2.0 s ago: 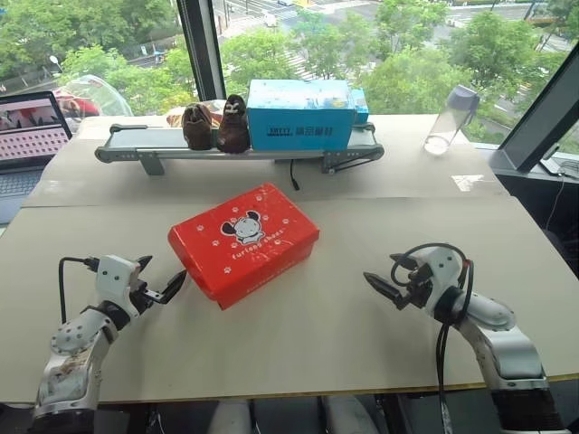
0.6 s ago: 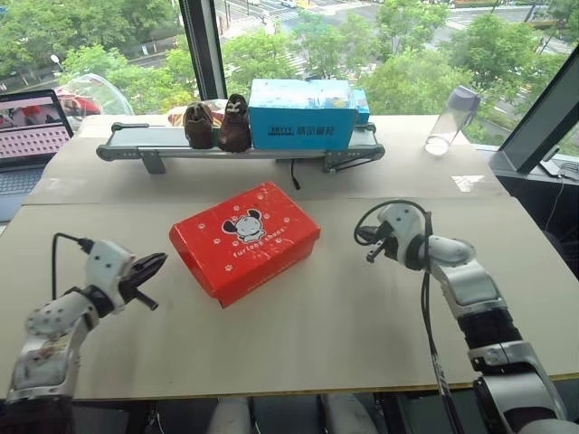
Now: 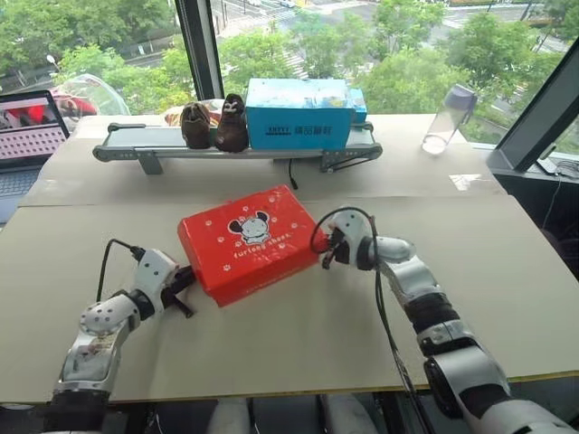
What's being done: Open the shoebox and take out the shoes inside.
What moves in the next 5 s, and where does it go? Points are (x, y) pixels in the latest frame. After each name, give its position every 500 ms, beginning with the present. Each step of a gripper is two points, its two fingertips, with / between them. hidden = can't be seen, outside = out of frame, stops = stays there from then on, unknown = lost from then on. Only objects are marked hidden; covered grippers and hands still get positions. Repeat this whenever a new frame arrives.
red shoebox: (252, 245) (285, 274) (285, 274) (285, 274) (279, 273) (273, 271) (272, 267) (270, 264) (271, 261) (276, 258) (275, 258)
grey sneaker with white sole: hidden hidden hidden hidden hidden (280, 288) (280, 288) (280, 288) (281, 287) (283, 284) (279, 273)
left gripper: (196, 267)/(203, 272) (223, 299)/(229, 306) (190, 279)/(198, 296) (163, 241)/(173, 284) (186, 232)/(194, 275) (172, 240)/(184, 280) (173, 243)/(184, 285) (174, 246)/(185, 290) (175, 249)/(187, 294) (178, 255)/(192, 299) (181, 251)/(196, 295)
right gripper: (321, 239)/(318, 244) (362, 260)/(359, 266) (382, 260)/(380, 264) (389, 287)/(387, 289) (353, 276)/(353, 281) (344, 237)/(345, 245) (324, 235)/(329, 255) (304, 232)/(313, 265) (296, 242)/(308, 276) (311, 262)/(322, 285) (313, 262)/(314, 270)

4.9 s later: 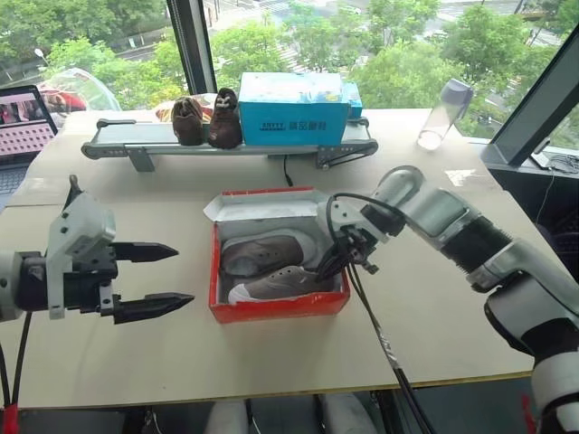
red shoebox: (278, 258) (264, 259) (271, 264) (271, 266) (268, 282) (265, 298) (267, 298) (268, 297) (268, 293) (276, 294) (273, 283)
grey sneaker with white sole: (282, 286) (267, 223) (345, 201) (456, 194) (439, 215) (422, 235) stops
grey sneaker with white sole: (268, 254) hidden (267, 266) (267, 268) (263, 281) (260, 294) (262, 293) (263, 293) (264, 290) (267, 293) (266, 284)
left gripper: (179, 253)/(194, 297) (187, 243)/(200, 289) (205, 238)/(210, 282) (187, 234)/(184, 284) (186, 232)/(180, 286) (185, 231)/(176, 288) (187, 236)/(178, 291) (188, 243)/(180, 297) (187, 247)/(182, 302) stops
right gripper: (316, 274)/(317, 281) (303, 215)/(301, 224) (361, 176)/(359, 182) (470, 181)/(469, 186) (446, 212)/(443, 224) (423, 242)/(417, 261) (352, 250)/(349, 282) (308, 270)/(307, 302) (308, 271)/(306, 301) (310, 263)/(306, 293) (307, 263)/(300, 293)

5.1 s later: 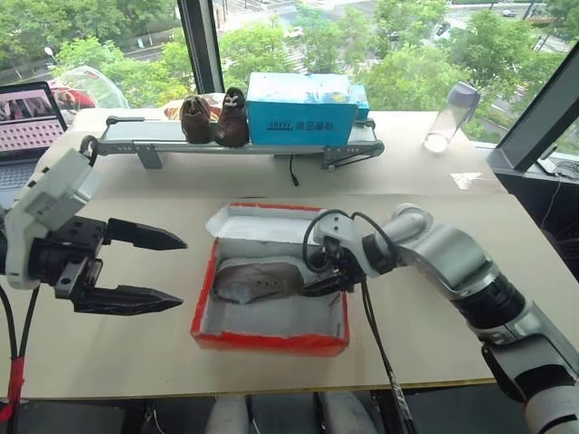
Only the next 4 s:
red shoebox: (271, 280) (256, 261) (229, 231) (217, 226) stops
grey sneaker with white sole: (266, 281) (258, 259) (270, 192) (318, 151) (348, 178) (376, 218) (380, 230) (389, 233) (395, 235)
left gripper: (188, 247)/(184, 302) (190, 243)/(186, 298) (195, 241)/(190, 296) (201, 242)/(193, 296) (204, 248)/(196, 301) (208, 256)/(200, 308) (210, 253)/(203, 305) (178, 209)/(187, 248) (133, 152)/(164, 174)
right gripper: (306, 263)/(299, 293) (301, 255)/(300, 260) (320, 203)/(319, 208) (351, 174)/(350, 180) (363, 199)/(361, 204) (386, 233)/(384, 239) (397, 217)/(394, 222) (419, 179)/(404, 187) (420, 172)/(386, 187)

